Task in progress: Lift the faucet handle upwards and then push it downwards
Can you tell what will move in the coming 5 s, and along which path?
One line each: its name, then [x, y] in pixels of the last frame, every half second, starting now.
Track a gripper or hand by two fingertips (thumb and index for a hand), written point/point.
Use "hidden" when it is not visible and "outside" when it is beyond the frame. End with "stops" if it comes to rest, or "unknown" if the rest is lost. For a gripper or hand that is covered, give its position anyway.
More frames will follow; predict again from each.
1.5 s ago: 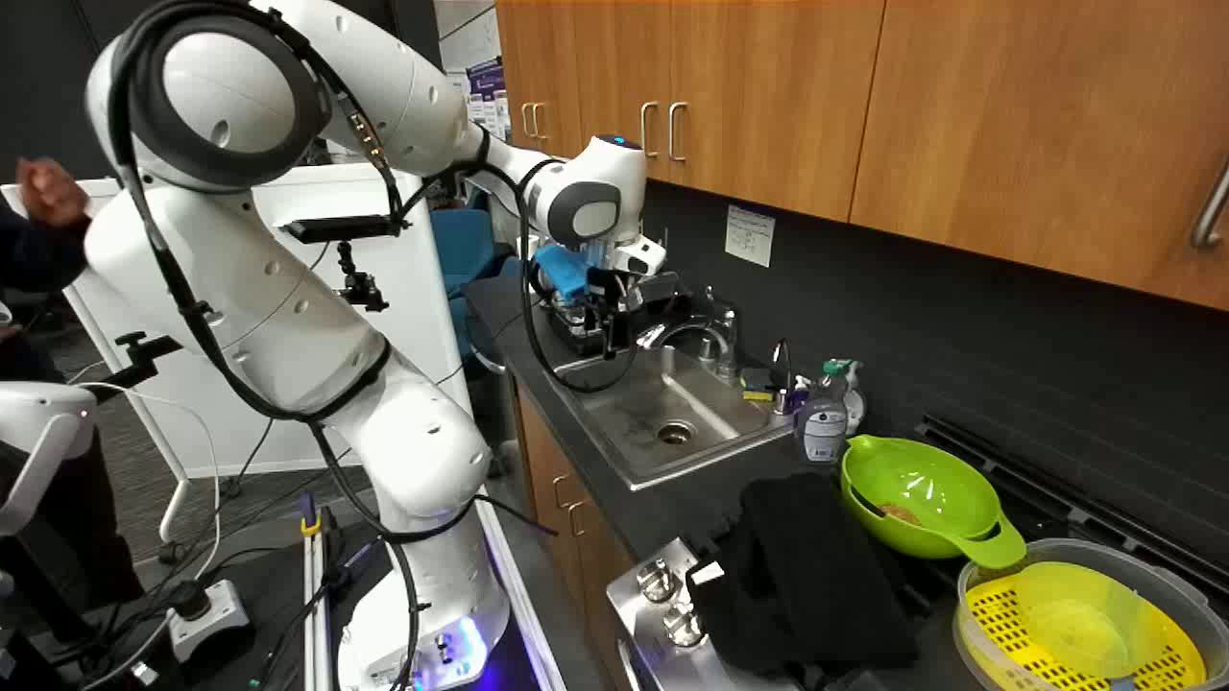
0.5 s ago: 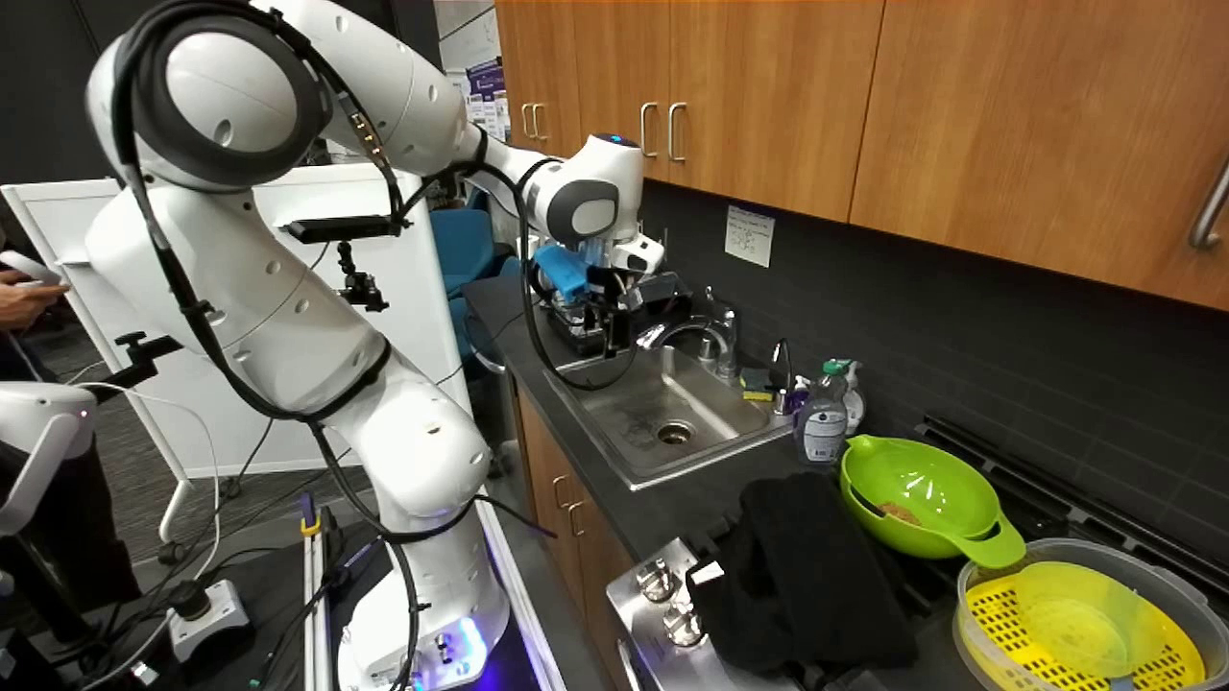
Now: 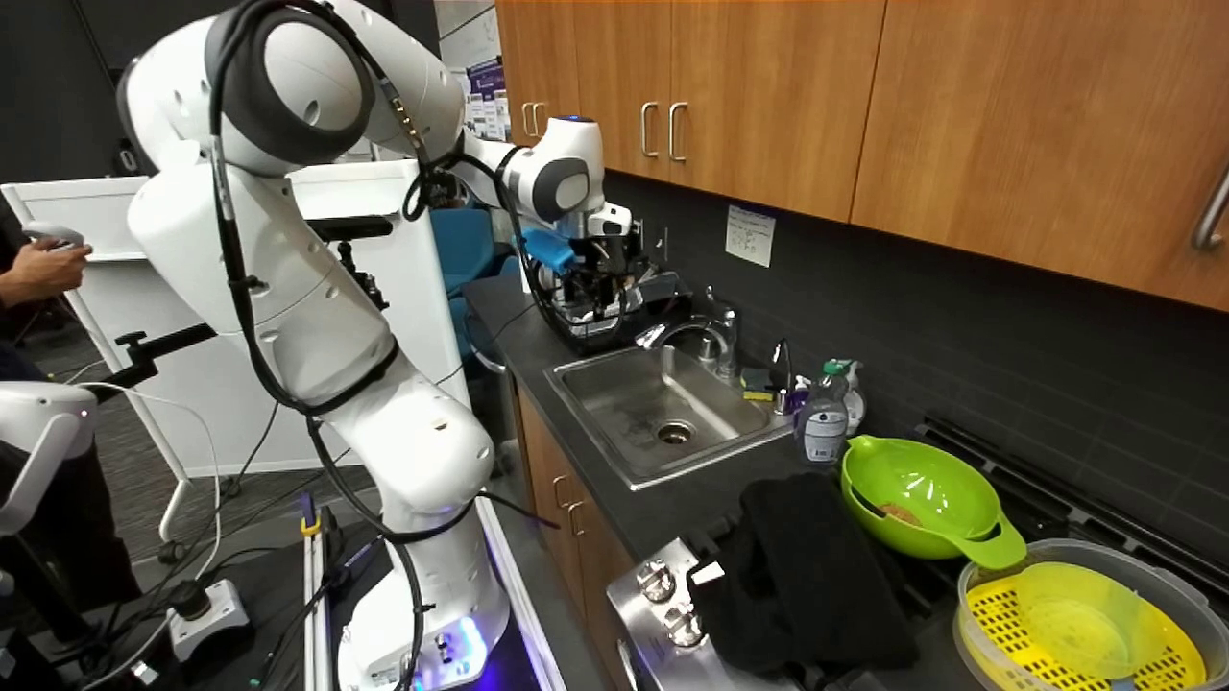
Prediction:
human hand: [54, 242]/[90, 250] [82, 253]/[109, 257] [110, 263]/[128, 264] [111, 281]/[141, 281] [121, 289]/[152, 289] [142, 292]/[171, 291] [163, 294]/[190, 292] [161, 297]/[188, 295] [169, 299]/[196, 296] [183, 307]/[212, 301] [213, 320]/[235, 328]
gripper: [599, 322]/[572, 303] [608, 291]/[578, 277] [667, 283]/[643, 265] [667, 289]/[647, 270] [646, 310]/[626, 291] [632, 314]/[611, 296] [648, 297]/[627, 282] [681, 297]/[660, 282] [705, 303]/[684, 288] stops

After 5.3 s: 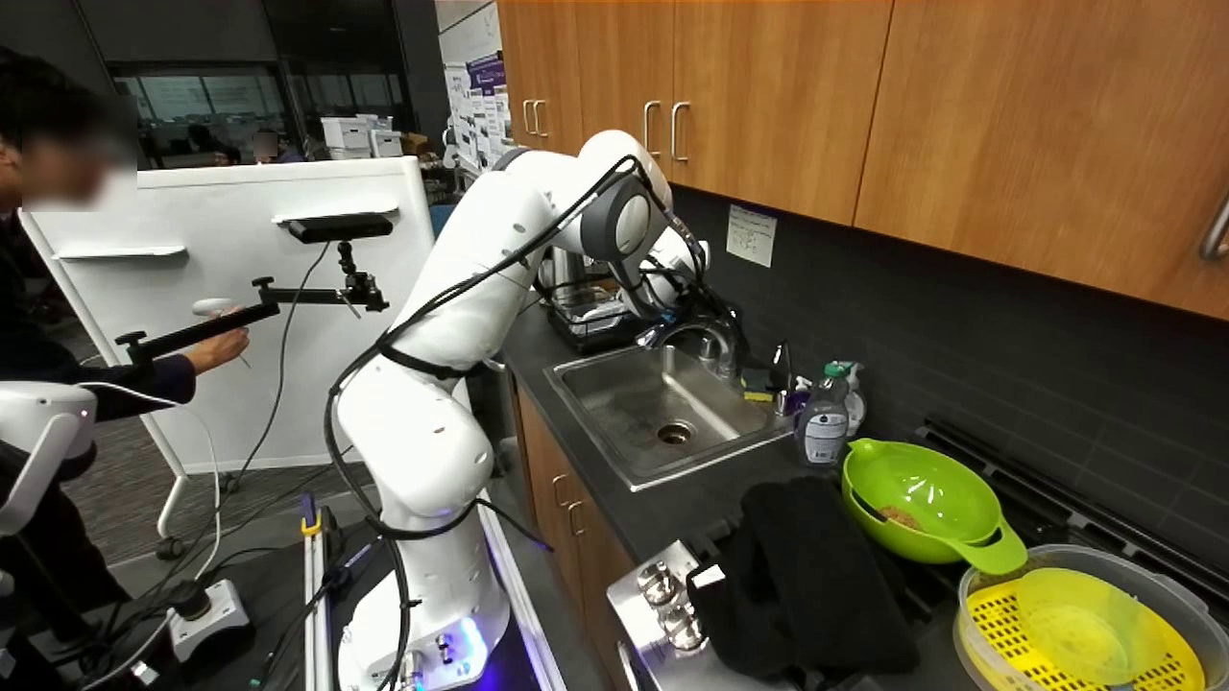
human hand: [223, 317]/[246, 326] [216, 309]/[240, 305] [209, 311]/[235, 305] [202, 313]/[229, 307] [196, 315]/[223, 309] [178, 311]/[206, 306] [165, 302]/[193, 300] [160, 299]/[189, 298] [167, 299]/[196, 298] stops
gripper: [719, 311]/[696, 297] [727, 302]/[703, 289] [731, 295]/[716, 288] [731, 295]/[727, 293] [734, 298]/[718, 290] [736, 299]/[712, 287] [737, 300]/[712, 288] [731, 301]/[705, 290] stops

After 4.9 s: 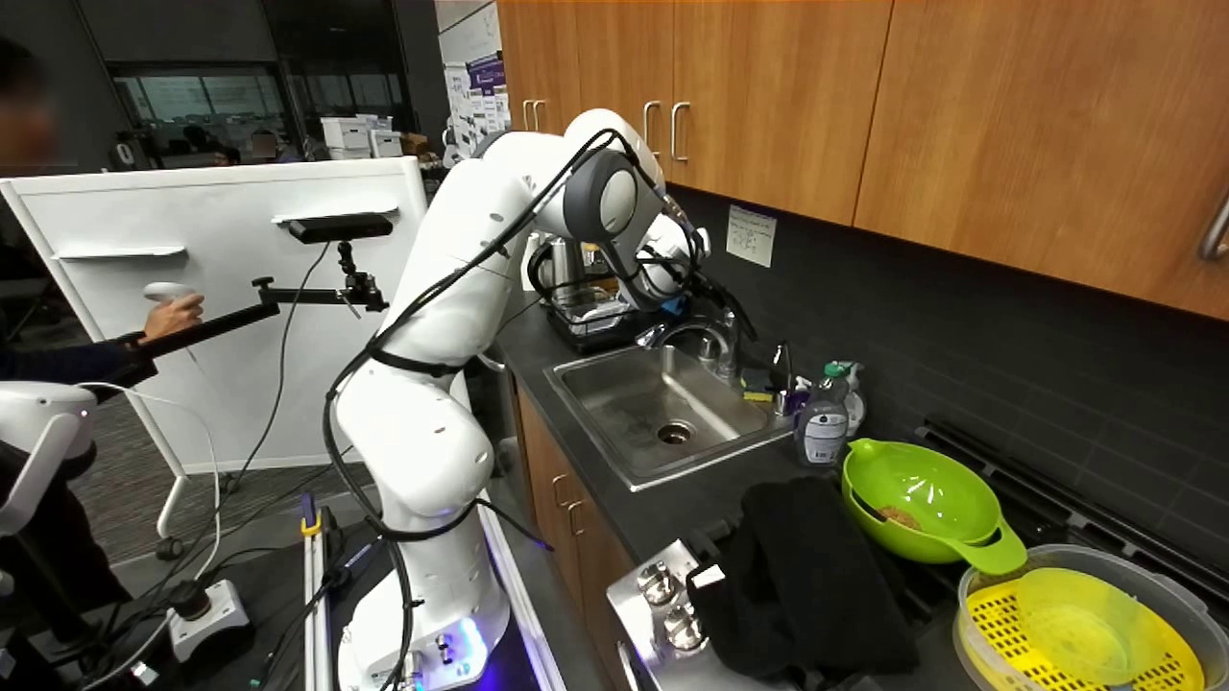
human hand: [173, 299]/[204, 298] [178, 298]/[208, 296] [184, 298]/[212, 296] [186, 298]/[215, 296] [187, 299]/[215, 298] [187, 307]/[215, 305] [188, 314]/[215, 312] [192, 308]/[219, 306] [199, 295]/[225, 292] [205, 281]/[232, 277] [210, 278]/[237, 273]

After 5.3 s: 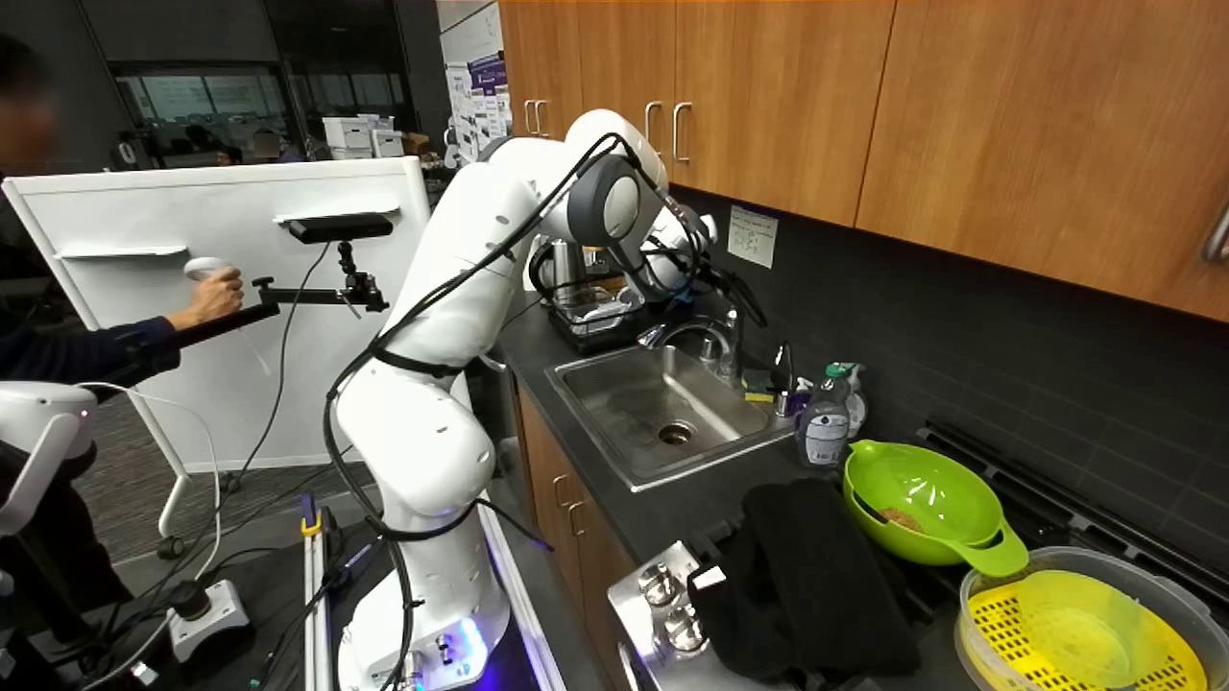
human hand: [213, 276]/[240, 271] [222, 271]/[247, 269] [215, 276]/[242, 274] [194, 282]/[220, 280] [171, 297]/[199, 298] [155, 310]/[184, 313] [144, 319]/[173, 322] [145, 332]/[175, 340] [131, 344]/[161, 357] [104, 347]/[132, 356] [88, 346]/[121, 354]

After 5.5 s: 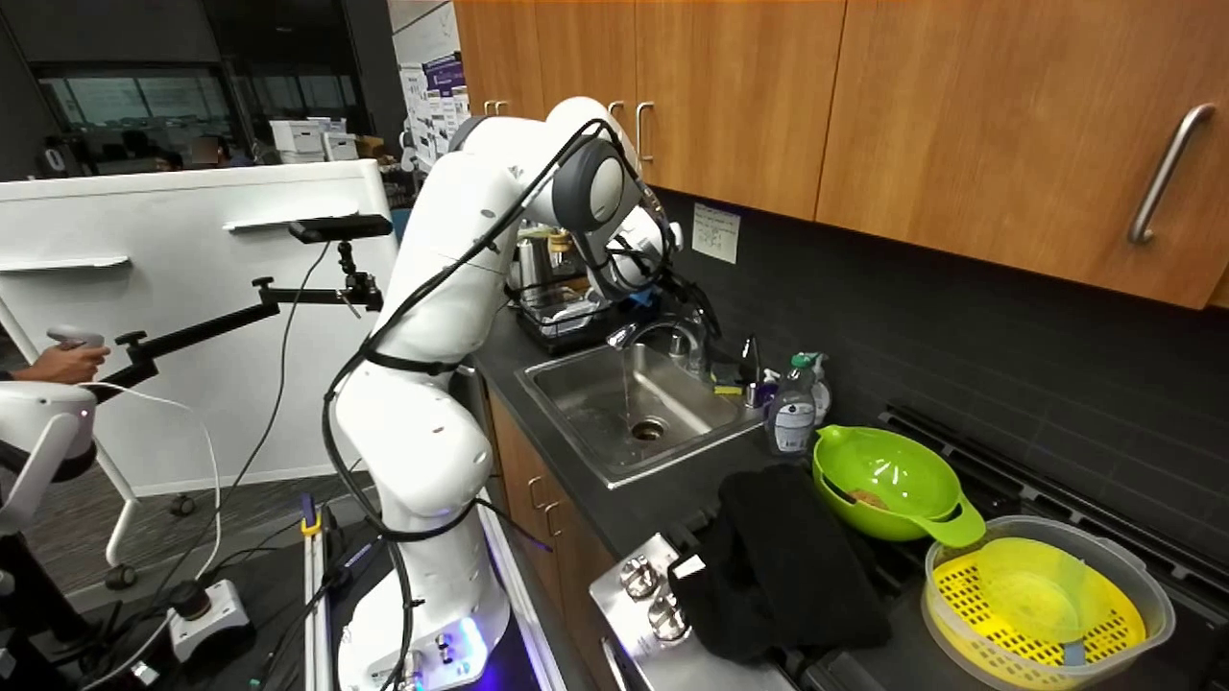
human hand: [73, 345]/[110, 351] [38, 341]/[84, 343] [37, 338]/[79, 340] [16, 299]/[53, 302] [2, 274]/[27, 280] outside outside outside outside outside outside
gripper: [685, 299]/[678, 296] [675, 299]/[667, 295] [676, 316]/[658, 307] [675, 315]/[658, 307] [683, 302]/[657, 289] [681, 283]/[656, 270] [678, 282]/[653, 269] [674, 293]/[651, 277] [676, 305]/[658, 284] stops

